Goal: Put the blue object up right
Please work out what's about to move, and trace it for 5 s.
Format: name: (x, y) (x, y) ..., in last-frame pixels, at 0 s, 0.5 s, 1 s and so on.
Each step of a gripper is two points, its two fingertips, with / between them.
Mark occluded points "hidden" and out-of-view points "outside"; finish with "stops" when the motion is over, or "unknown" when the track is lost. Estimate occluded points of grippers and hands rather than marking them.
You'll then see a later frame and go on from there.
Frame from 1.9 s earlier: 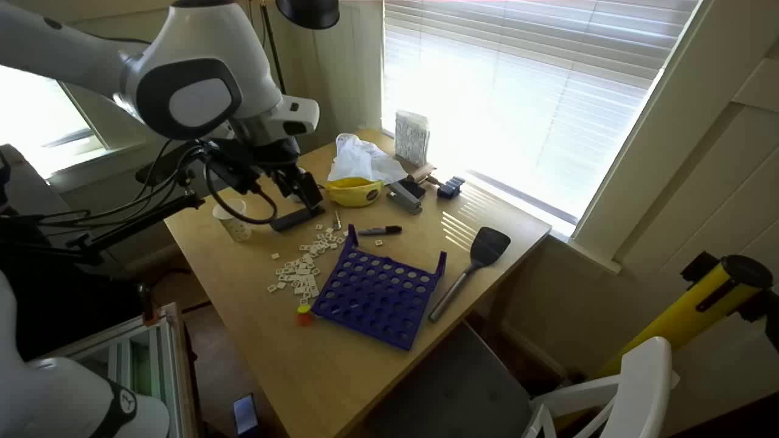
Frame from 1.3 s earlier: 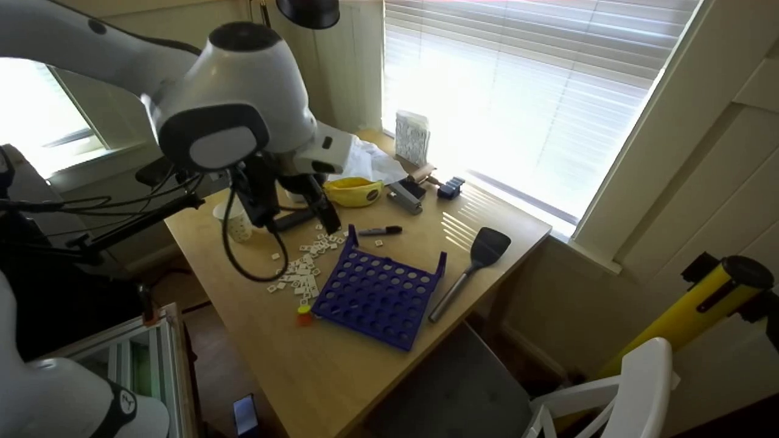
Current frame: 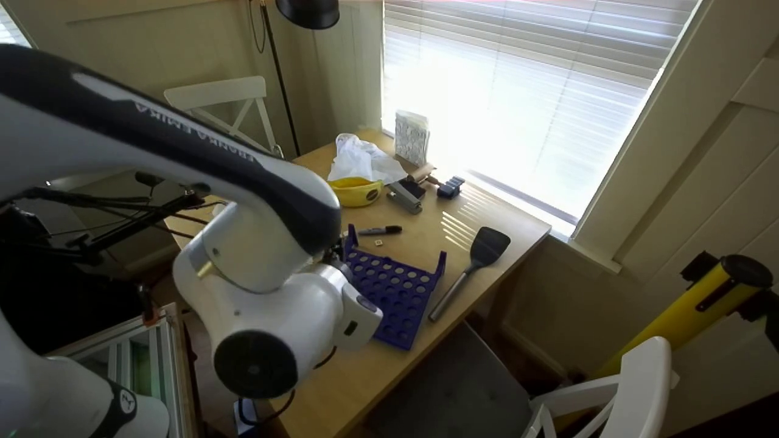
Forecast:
gripper: (352, 287)/(342, 244) (360, 300)/(352, 262) (372, 330)/(373, 294) (376, 329)/(377, 294) (390, 341)/(394, 306) (392, 352)/(398, 316) (394, 349)/(401, 313) (399, 349)/(407, 312) (395, 349)/(407, 315) (399, 343)/(409, 318) (401, 347)/(411, 323)

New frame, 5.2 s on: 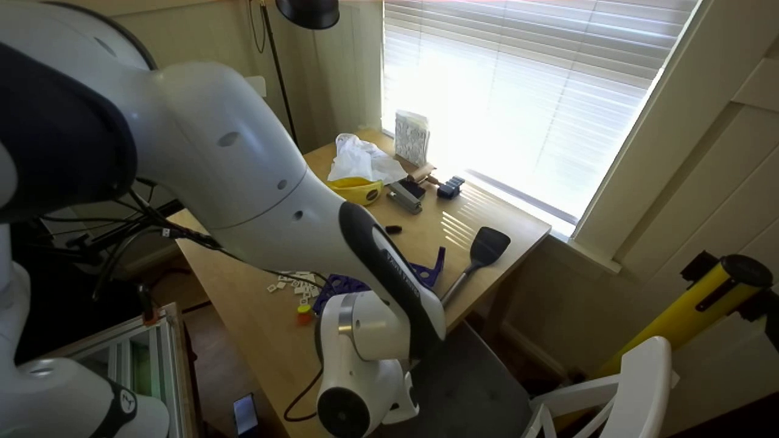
blue Connect Four grid: (376, 290) (374, 288) (374, 287) (372, 284) (365, 274) (352, 259) (341, 247) (328, 236) (315, 234) (306, 236) (308, 238)
gripper: (400, 351)/(410, 326) (399, 341)/(402, 331) (397, 340)/(401, 330) (399, 337)/(401, 331) (383, 317)/(384, 312) (364, 275)/(365, 273) (356, 254)/(356, 252) (354, 251)/(355, 249) (343, 250)/(344, 247) (315, 224)/(317, 222) (320, 221)/(321, 219)

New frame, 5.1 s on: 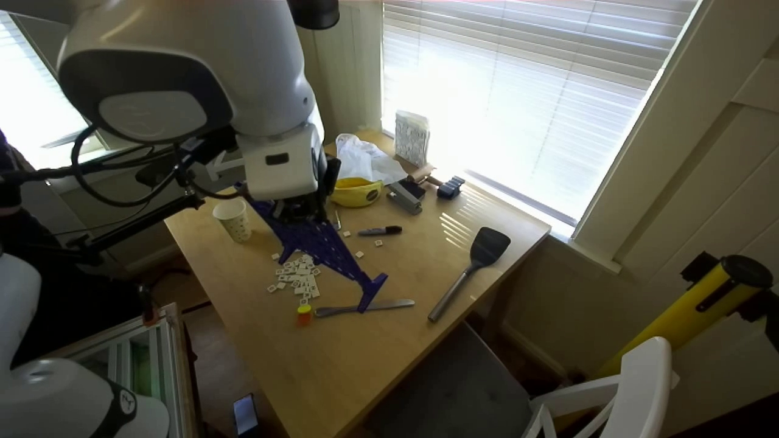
blue Connect Four grid: (309, 238) (313, 242) (329, 227) (346, 211) (359, 209) (367, 208) (375, 202) (386, 199) (388, 204) (385, 205) (381, 207)
gripper: (320, 221)/(322, 219) (322, 223)/(324, 221) (339, 206)/(341, 205) (364, 194)/(366, 193) (386, 186)/(387, 185) (385, 188)/(387, 187) (390, 184)/(392, 183) (402, 185)/(403, 185) (404, 193)/(406, 192) (404, 199)/(406, 198) (398, 205)/(412, 196)

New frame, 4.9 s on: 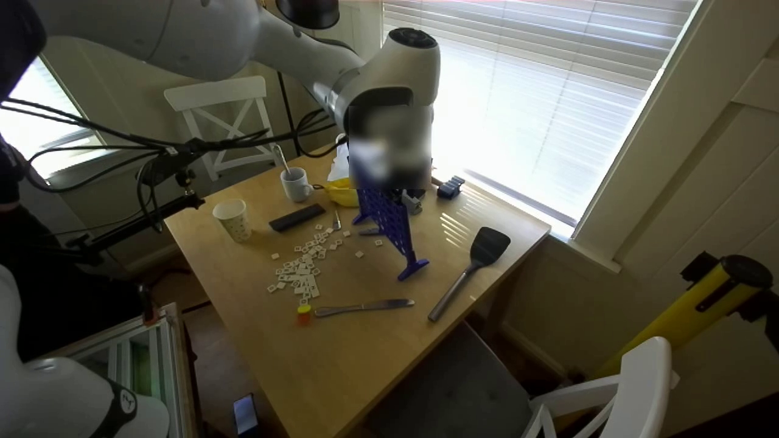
blue Connect Four grid: (382, 206) (374, 214) (374, 218) (371, 222) (369, 225) stops
gripper: (399, 205)/(411, 197) (393, 203)/(417, 184) (394, 198)/(420, 178) (396, 209)/(422, 190) (392, 215)/(418, 198) (390, 214)/(416, 198) (397, 215)/(427, 201) (387, 184)/(419, 168) (372, 203)/(397, 176) (383, 269)/(388, 242) (383, 276)/(381, 268)

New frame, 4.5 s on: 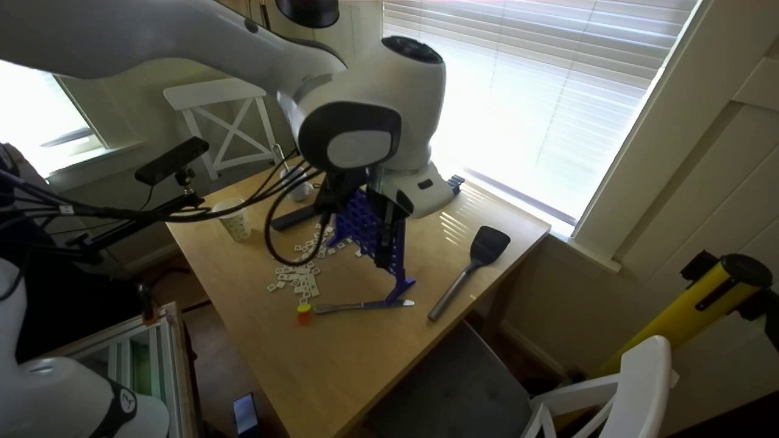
gripper: (383, 267)/(388, 239) (384, 277)/(381, 267) (386, 270)/(386, 269) (388, 272)/(388, 271) (396, 273)/(396, 273) (400, 270)/(399, 270) (393, 270)/(393, 270) (353, 249)/(353, 248) (347, 236)/(347, 235) (325, 232)/(325, 232) (320, 235)/(319, 235)

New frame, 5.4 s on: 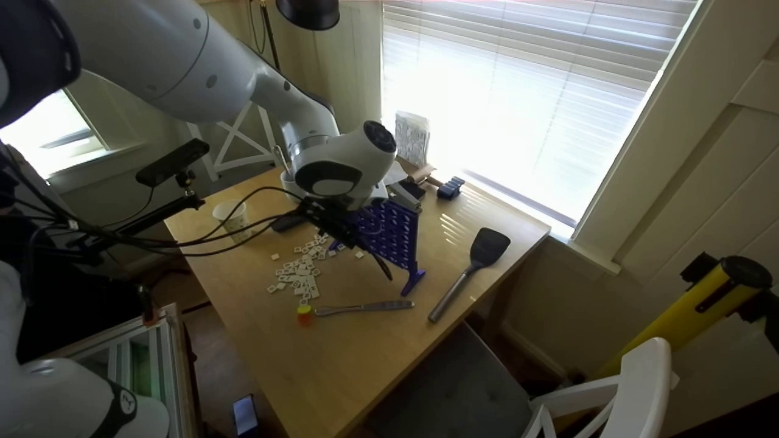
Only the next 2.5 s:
gripper: (322, 234)/(322, 234) (325, 222)/(325, 222) (335, 214)/(335, 214) (336, 215)/(336, 215) (305, 226)/(302, 225) (280, 213)/(264, 199)

